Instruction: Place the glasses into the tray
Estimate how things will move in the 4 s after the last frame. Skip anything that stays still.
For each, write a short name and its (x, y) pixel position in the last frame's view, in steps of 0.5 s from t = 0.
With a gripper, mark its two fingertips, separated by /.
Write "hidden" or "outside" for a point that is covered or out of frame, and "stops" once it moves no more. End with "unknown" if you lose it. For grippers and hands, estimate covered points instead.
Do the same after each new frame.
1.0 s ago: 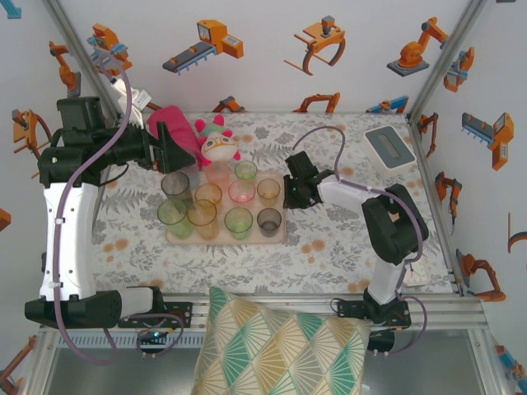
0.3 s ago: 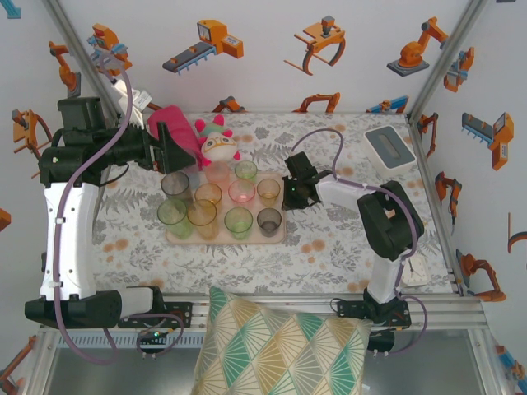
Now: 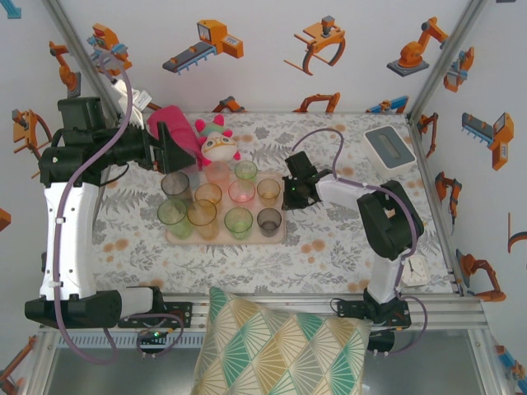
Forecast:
beige plastic tray: (227, 208) (232, 207) (239, 207) (257, 206) (265, 206) stops
tall green glass: (175, 218) (180, 218) (189, 217) (207, 214) (217, 212) stops
tall amber glass: (203, 219) (209, 218) (217, 217) (236, 215) (245, 215) stops
medium green glass: (239, 223) (245, 221) (252, 221) (270, 221) (279, 221) stops
small grey glass: (269, 222) (274, 221) (282, 221) (300, 221) (309, 221) stops
tall grey glass: (178, 191) (182, 191) (190, 190) (210, 186) (220, 185) stops
medium amber glass: (209, 197) (213, 197) (221, 196) (240, 194) (249, 193) stops
clear pink glass: (242, 193) (246, 193) (254, 192) (273, 192) (282, 192) stops
small amber glass: (268, 192) (273, 190) (280, 190) (299, 191) (309, 192) stops
tall clear glass: (186, 170) (190, 170) (198, 168) (217, 164) (226, 163) stops
frosted pink glass: (217, 175) (221, 174) (229, 174) (249, 173) (259, 172) stops
small green glass: (245, 173) (249, 171) (257, 171) (277, 171) (287, 171) stops
robot's left gripper: (169, 136)/(190, 143) (170, 136)/(190, 143) (170, 136)/(190, 143) (169, 136)/(190, 143) (169, 136)/(190, 142) (147, 132)/(172, 132) (136, 174)/(162, 166) (147, 198)/(172, 194) (145, 188)/(170, 185)
robot's right gripper: (287, 197)/(287, 197) (293, 195)/(293, 195) (300, 195)/(300, 195) (319, 197)/(319, 197) (326, 198)/(328, 198) (338, 188)/(348, 191) (357, 164)/(384, 173) (363, 186)/(392, 193) (364, 195)/(393, 202)

